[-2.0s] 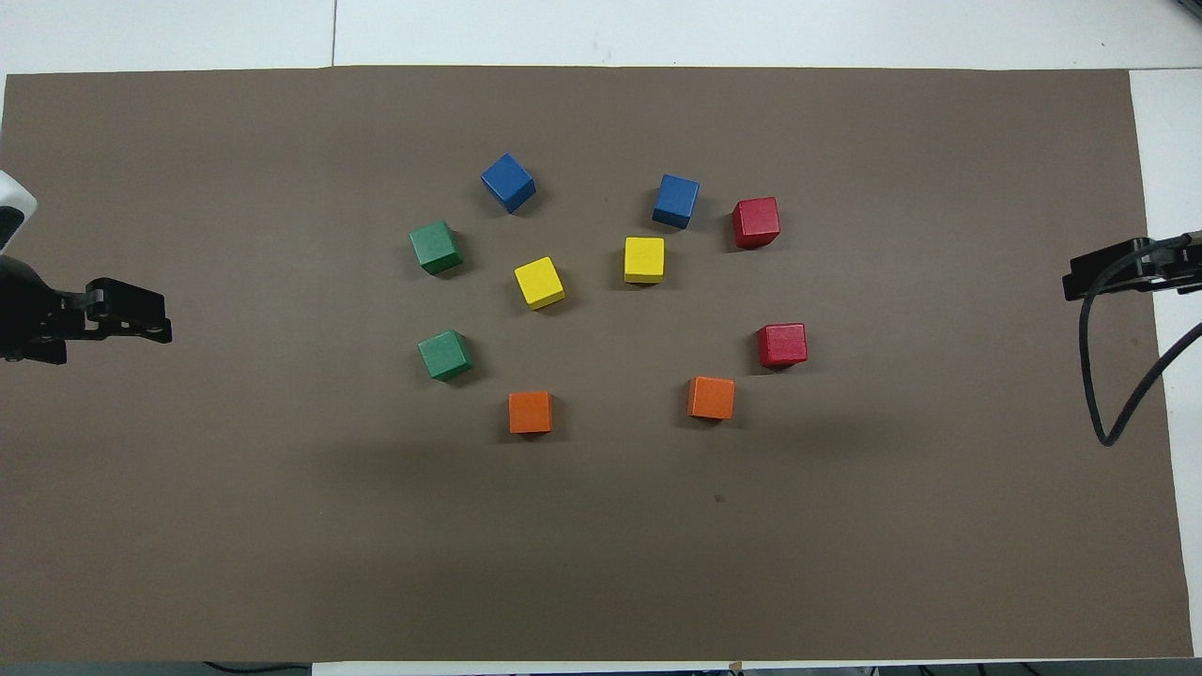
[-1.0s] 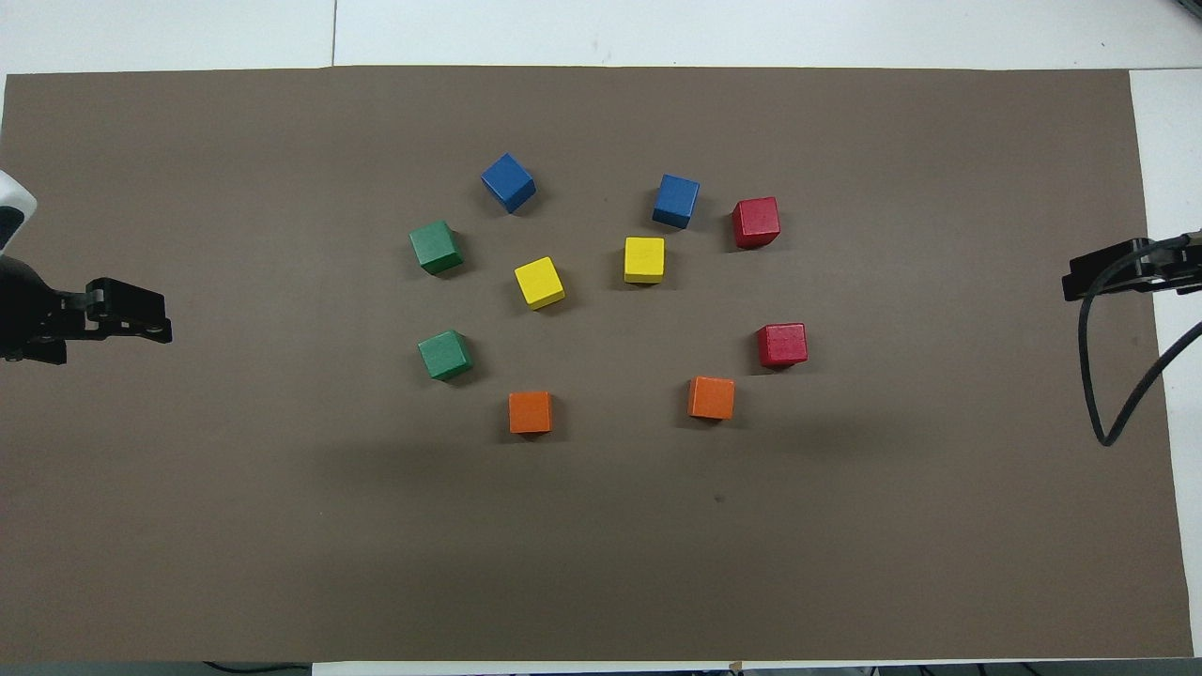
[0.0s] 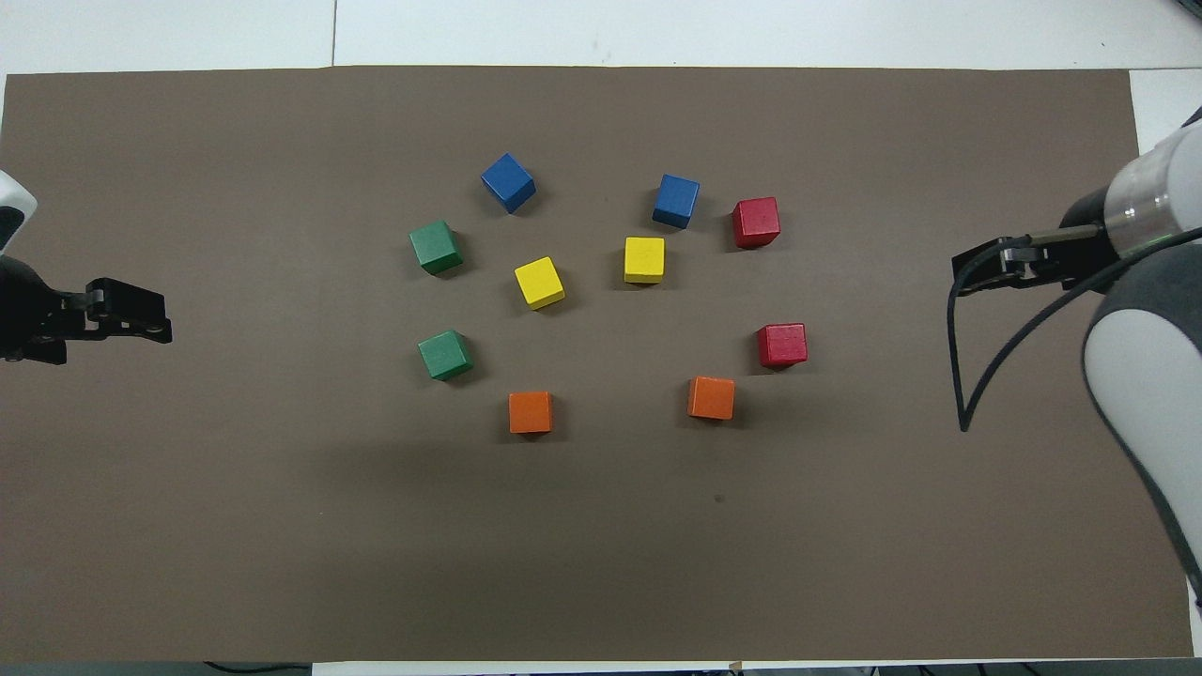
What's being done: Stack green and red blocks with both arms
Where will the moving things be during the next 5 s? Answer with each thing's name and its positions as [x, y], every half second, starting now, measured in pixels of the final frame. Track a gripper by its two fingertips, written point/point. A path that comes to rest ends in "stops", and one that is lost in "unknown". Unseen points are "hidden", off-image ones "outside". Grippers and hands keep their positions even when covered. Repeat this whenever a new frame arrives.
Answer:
robot's left gripper: [159, 330]/[59, 350] [159, 330]/[59, 350] [159, 330]/[59, 350] [163, 331]/[63, 351] [196, 277]/[99, 303] [355, 262]/[271, 288] [409, 283]/[335, 308] [439, 290]/[372, 324] [454, 299]/[391, 330] [465, 320]/[401, 344] [470, 332]/[408, 354]
robot's right gripper: [1061, 278]/[962, 284] [965, 286]/[875, 290] [899, 314]/[820, 321] [871, 317]/[796, 326] [850, 319]/[778, 326] [839, 322]/[769, 328] [823, 325]/[755, 332] [821, 329]/[753, 335] [821, 332]/[754, 338] stops

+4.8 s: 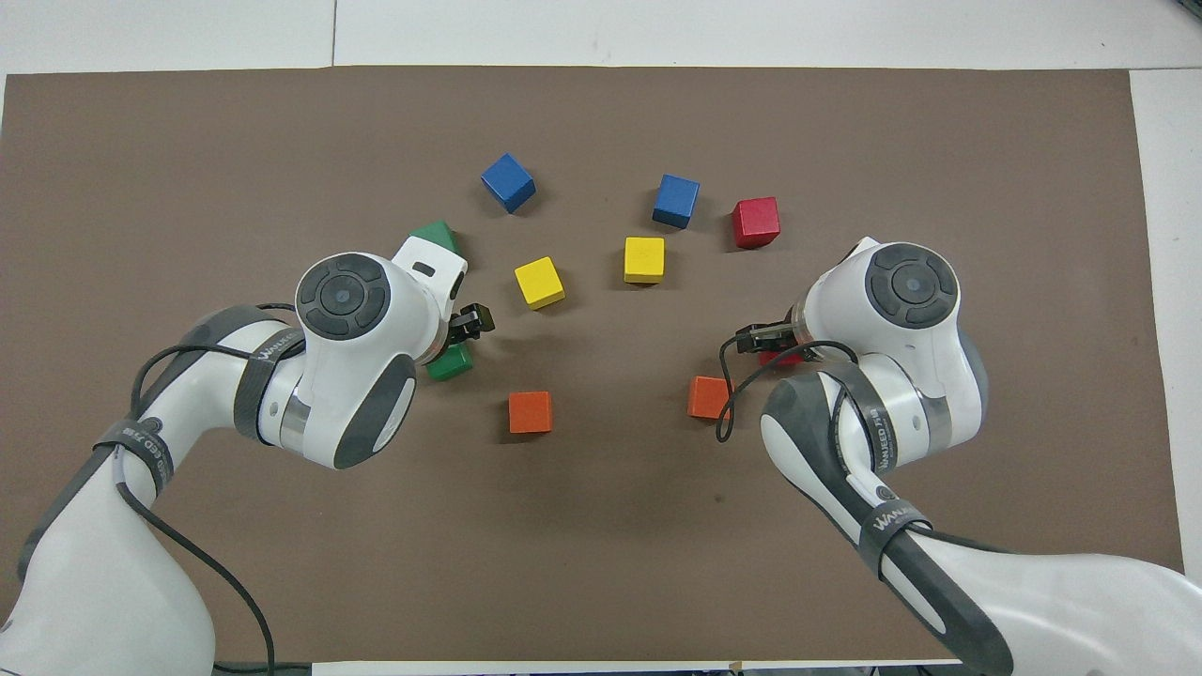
green block: [445, 355] [445, 355] [444, 354] [419, 338] [278, 287] [240, 290] [246, 306] stops
red block: [781, 346] [781, 346] [783, 344] [815, 308] [939, 283] [958, 290] [949, 300] stops
robot's left gripper: [470, 328]/[407, 350] [472, 338]/[410, 360] [477, 344]/[420, 364] [434, 329]/[397, 342] [294, 281]/[253, 286] [261, 287]/[221, 290] [266, 305]/[228, 306] [268, 309]/[230, 310] [269, 308]/[231, 309] [277, 304]/[211, 306] [273, 266]/[206, 271]
robot's right gripper: [821, 338]/[755, 343] [820, 344]/[755, 350] [806, 347]/[765, 350] [838, 311]/[799, 312] [959, 286]/[919, 288] [978, 294]/[940, 298] [967, 302]/[930, 308] [988, 291]/[924, 301] [976, 228]/[903, 240] [848, 201]/[777, 212] [797, 206]/[730, 218]

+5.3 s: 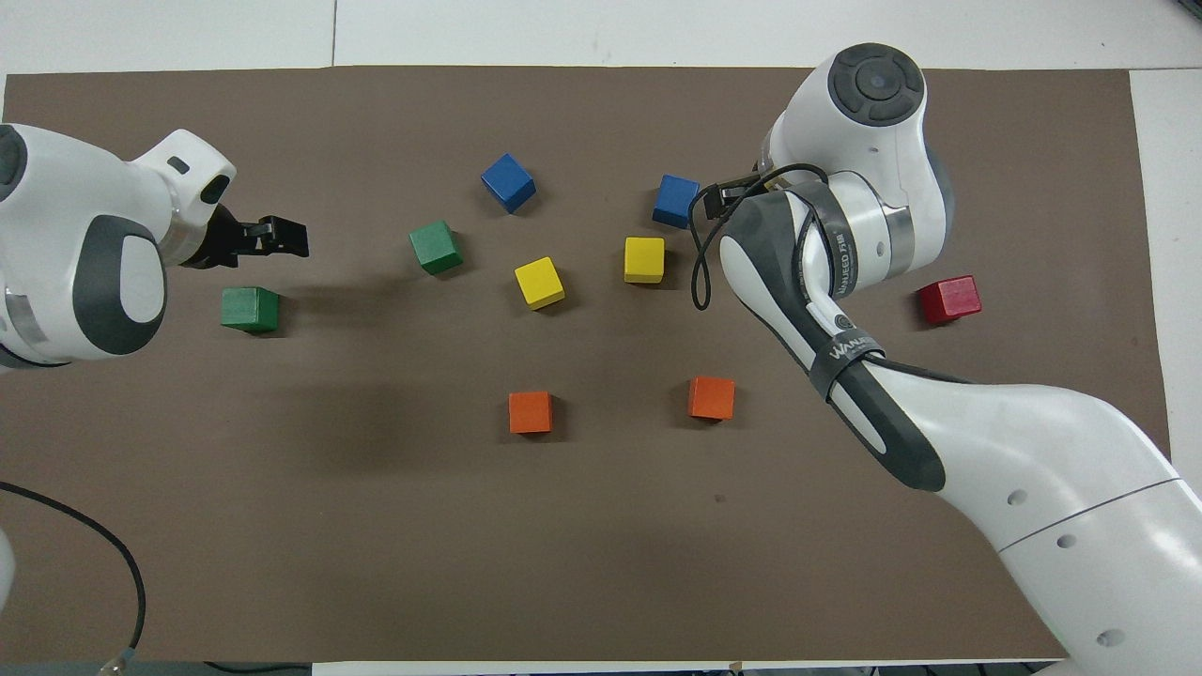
green block: [436, 248] [436, 248] [436, 248] [436, 248] [436, 248] [436, 248] [436, 248] [387, 245] [240, 258] [220, 275] [222, 290]
red block: hidden hidden hidden hidden hidden [929, 193] [963, 247] [981, 269] [969, 280] stops
robot's left gripper: [330, 228]/[264, 243] [419, 212]/[352, 227] [436, 218]/[370, 235] [441, 217]/[380, 243] [459, 222]/[399, 249] [462, 233]/[403, 258] [452, 240]/[414, 257] [411, 237]/[373, 250] [261, 252]/[216, 256] [243, 273]/[199, 273] [245, 288]/[204, 288]
robot's right gripper: [794, 200]/[727, 211] [797, 208]/[730, 212] [791, 219]/[726, 223] [783, 223]/[730, 227] [801, 216]/[763, 218] [959, 202]/[916, 208] [987, 257]/[944, 265] [1002, 272]/[961, 282] [986, 279]/[948, 292] stops

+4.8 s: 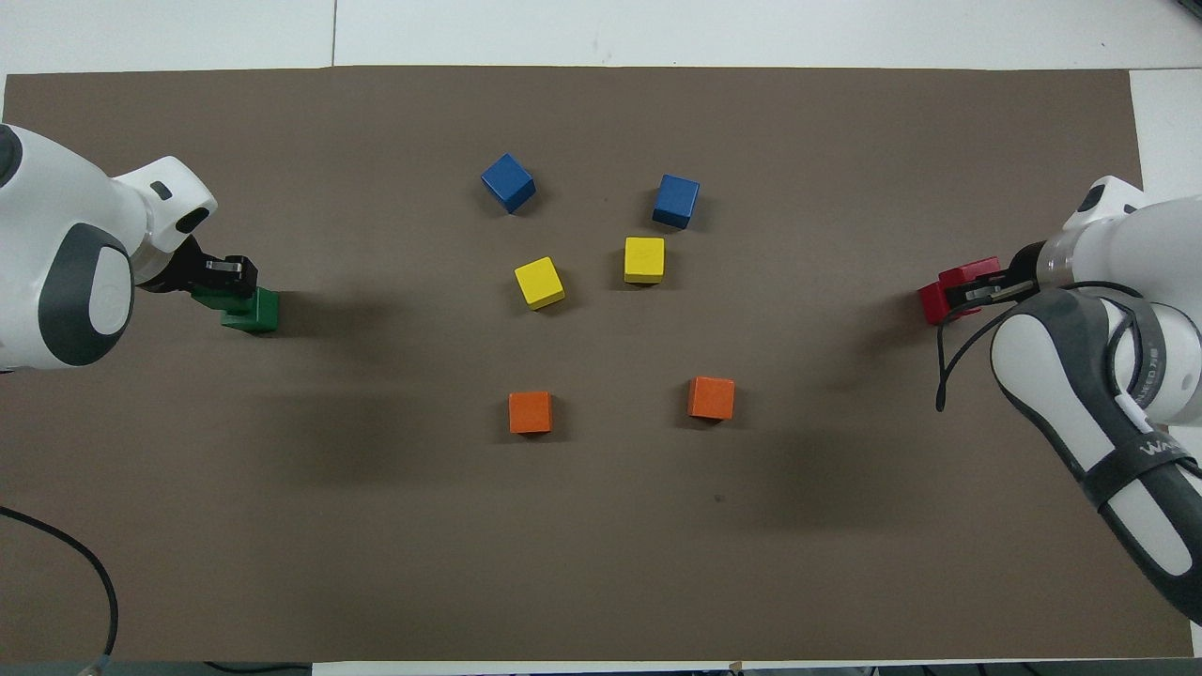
robot's left gripper: [243, 286]/[201, 285] [240, 292]/[199, 292] [240, 296]/[199, 296] [240, 297]/[199, 297] [240, 298]/[200, 298] [242, 298]/[201, 298] [260, 308]/[191, 307] [238, 281]/[165, 281] [163, 290]/[73, 290] [132, 322]/[35, 322] [137, 319]/[40, 318]

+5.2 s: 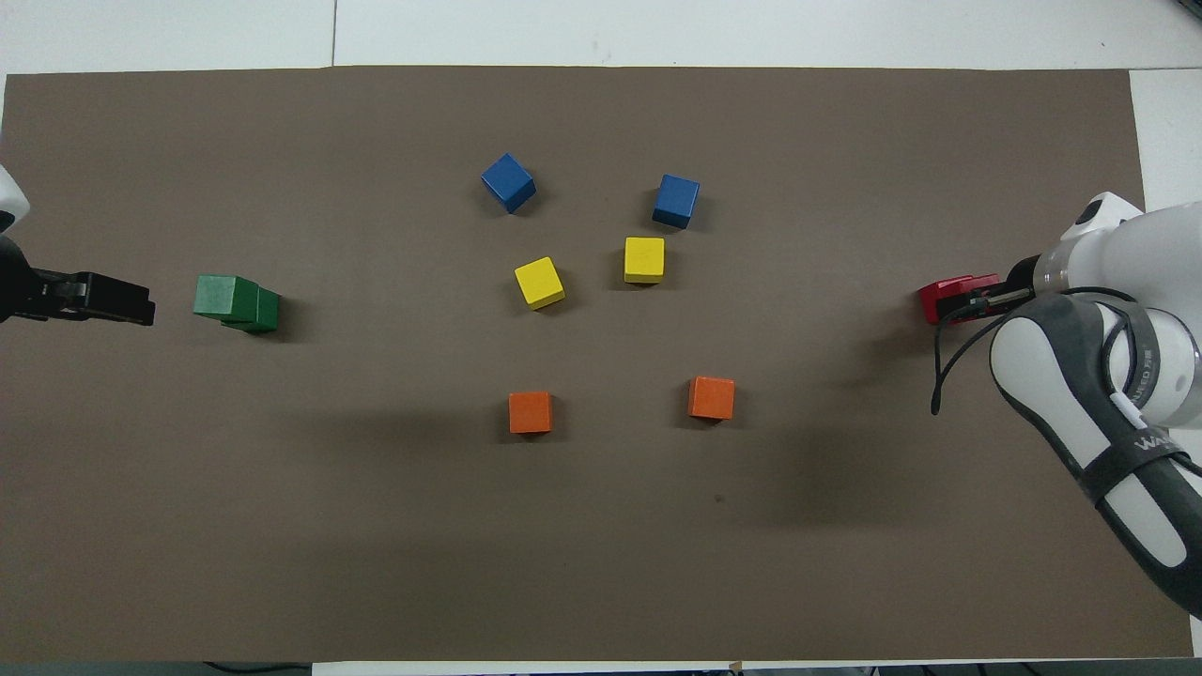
robot's left gripper: [141, 313]/[42, 309] [167, 304]/[69, 297] [150, 307]/[51, 302] [123, 297]/[17, 292] [132, 301]/[27, 295] stops
robot's right gripper: [1003, 299]/[942, 310] [1034, 264]/[960, 275] [1083, 240]/[998, 254] [1109, 228]/[1017, 247] [1146, 240]/[1047, 260] [1158, 256]/[1057, 272] [1183, 284]/[1079, 299] stops

